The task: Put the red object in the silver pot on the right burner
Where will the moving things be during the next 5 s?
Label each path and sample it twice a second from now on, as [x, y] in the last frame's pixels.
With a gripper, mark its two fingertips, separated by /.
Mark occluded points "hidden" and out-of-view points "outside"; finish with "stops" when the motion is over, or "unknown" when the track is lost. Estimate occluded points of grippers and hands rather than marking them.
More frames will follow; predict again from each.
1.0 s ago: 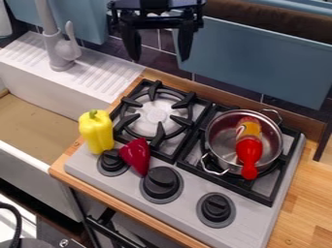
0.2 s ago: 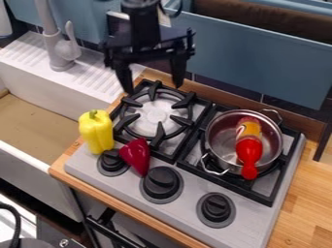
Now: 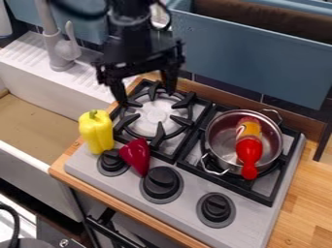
dark red toy vegetable piece: [136, 155] [136, 155] [136, 155] [137, 155] [140, 152] [141, 148] [148, 127] [158, 113] [181, 121] [203, 129] [225, 137]
black two-finger gripper: [124, 106]/[171, 94] [125, 127]/[166, 105] [122, 147]/[158, 121] [120, 161]/[151, 137] [128, 166]/[157, 147] [129, 161]/[157, 144] [136, 140]/[165, 122] [145, 124]/[177, 107] [167, 129]/[202, 114] [189, 134]/[227, 121] [211, 139]/[252, 128]

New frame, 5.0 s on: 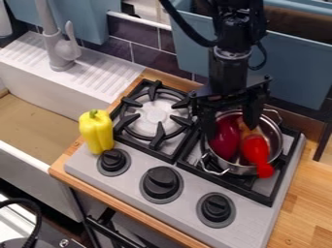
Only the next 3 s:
dark red toy vegetable piece: [225, 137] [225, 144] stops
black two-finger gripper: [211, 139]/[252, 128] [198, 124]/[241, 114] [180, 108]/[224, 98] [159, 94]/[204, 89] [143, 82]/[187, 83] [135, 75]/[180, 78] [136, 65]/[182, 67]

